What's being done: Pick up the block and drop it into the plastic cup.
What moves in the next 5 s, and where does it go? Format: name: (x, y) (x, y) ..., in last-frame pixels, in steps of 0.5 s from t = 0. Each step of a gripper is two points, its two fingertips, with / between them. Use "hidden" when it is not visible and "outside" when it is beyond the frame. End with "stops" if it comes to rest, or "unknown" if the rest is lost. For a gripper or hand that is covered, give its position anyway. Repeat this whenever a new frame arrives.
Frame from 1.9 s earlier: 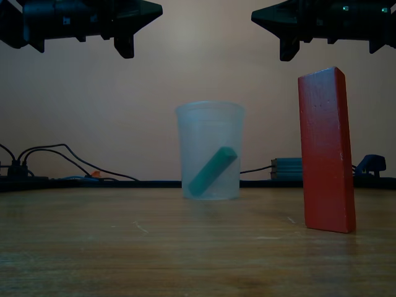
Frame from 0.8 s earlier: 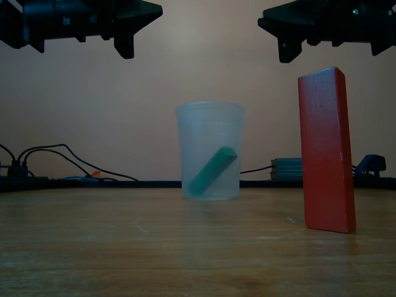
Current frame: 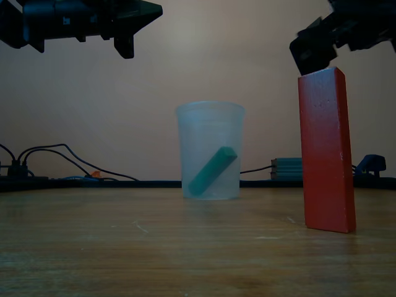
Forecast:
red block: (327, 150) (327, 150) (327, 150) (327, 150) (327, 150) (327, 150) (327, 150) (324, 150) (311, 128) (283, 73) (247, 47)
right gripper: (348, 6)/(298, 35) (381, 31)/(325, 46) (361, 80)/(314, 93) (376, 90)/(317, 106) (375, 97)/(311, 116) (361, 114)/(293, 136) (347, 126)/(279, 148) (339, 132)/(285, 151) (323, 113)/(288, 131) (286, 63)/(276, 74) (245, 38)/(248, 48)

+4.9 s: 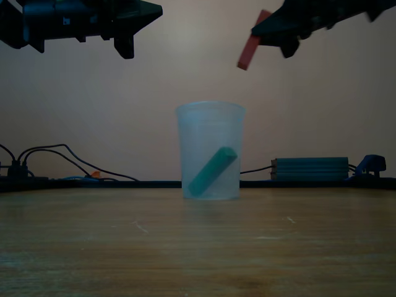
red block: (254, 40) (216, 75) (214, 77) (213, 79) (213, 143) (213, 158) stops
right gripper: (252, 31)/(256, 41) (213, 67)/(217, 75) (212, 71)/(216, 79) (210, 73)/(214, 82) (207, 66)/(208, 86) (228, 39)/(226, 51) (269, 43)/(267, 51) (294, 43)/(289, 51) (303, 41)/(298, 50) stops

